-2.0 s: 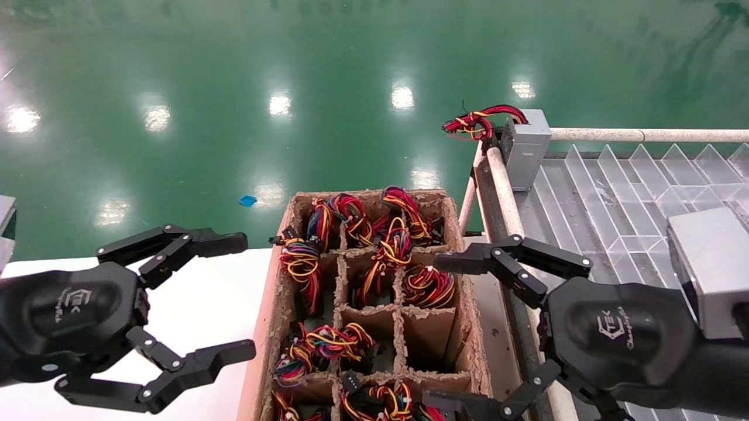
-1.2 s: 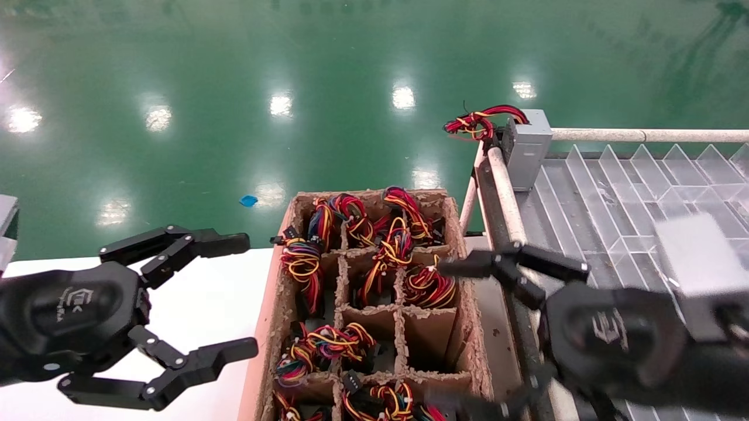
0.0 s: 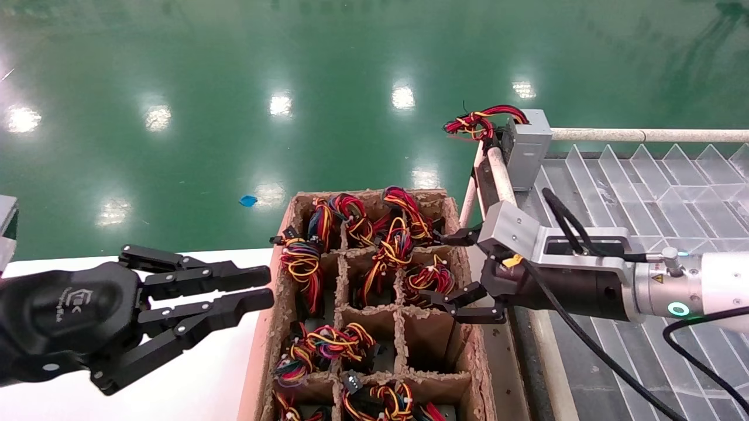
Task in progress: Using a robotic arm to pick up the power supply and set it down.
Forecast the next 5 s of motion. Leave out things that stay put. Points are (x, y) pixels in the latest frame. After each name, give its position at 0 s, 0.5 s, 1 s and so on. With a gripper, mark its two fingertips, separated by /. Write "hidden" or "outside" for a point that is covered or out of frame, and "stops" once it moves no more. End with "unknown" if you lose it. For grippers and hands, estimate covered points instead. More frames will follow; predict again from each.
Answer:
grey power supply with coloured cables: (427, 305) (427, 305) (426, 305) (437, 265) (448, 226) (426, 273) (452, 172) (506, 122) (561, 128) (556, 145) (561, 142)
brown cardboard divider: (397, 338) (397, 338) (397, 338) (397, 319) (397, 301) (396, 311) (399, 303) stops
robot's right gripper: (429, 310)/(444, 264) (432, 313)/(440, 286) (432, 299)/(434, 291) (446, 226)/(448, 221) (450, 210)/(451, 204) (425, 254)/(426, 249) (456, 111)/(458, 105) outside (576, 50)/(580, 46) (577, 72)/(580, 69) (594, 67)/(598, 64)

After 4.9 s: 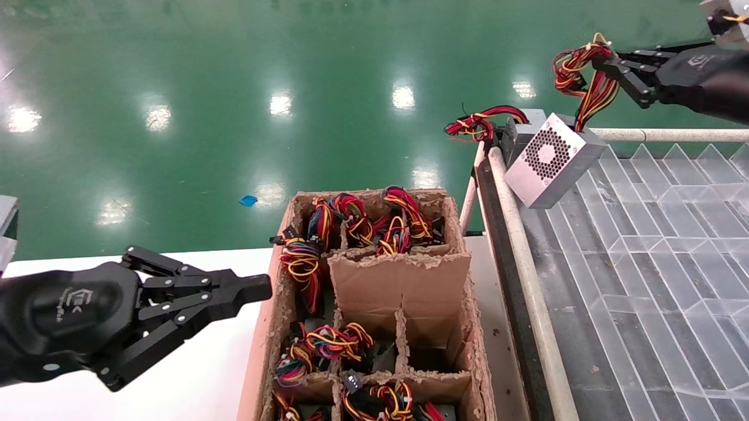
grey power supply with coloured cables: (558, 144) (570, 136) (582, 128) (594, 120) (585, 129) (576, 137) (569, 144) (566, 143) stops
robot's right gripper: (590, 69)/(593, 66) (618, 49)/(622, 46) (632, 43)/(636, 40) (627, 46)/(631, 43) (614, 53)/(618, 51) (575, 65)/(578, 63) (560, 82)/(563, 80) (559, 79)/(565, 75) (556, 50)/(576, 37) (560, 23)/outside (533, 67)/(574, 27)

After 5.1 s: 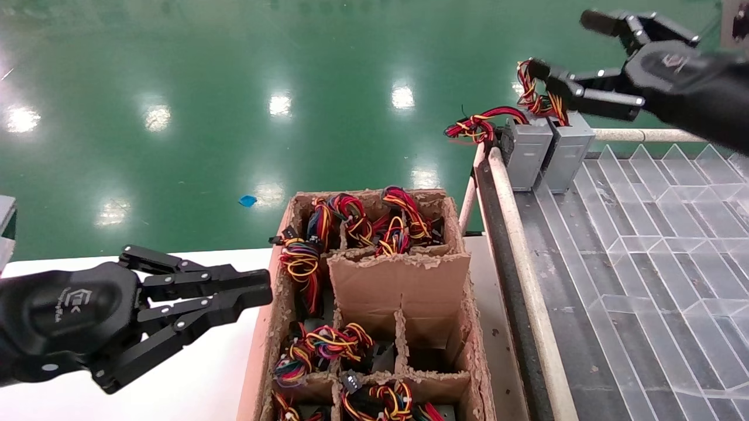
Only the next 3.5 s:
robot's left gripper: (270, 288)/(270, 280) (269, 303)/(267, 268) (261, 327)/(256, 250) (252, 342)/(248, 241) stops
robot's right gripper: (526, 80)/(565, 38) (482, 171)/(509, 116) (442, 332)/(452, 244) outside/(430, 324) outside/(434, 308) (435, 414)/(436, 302) stops

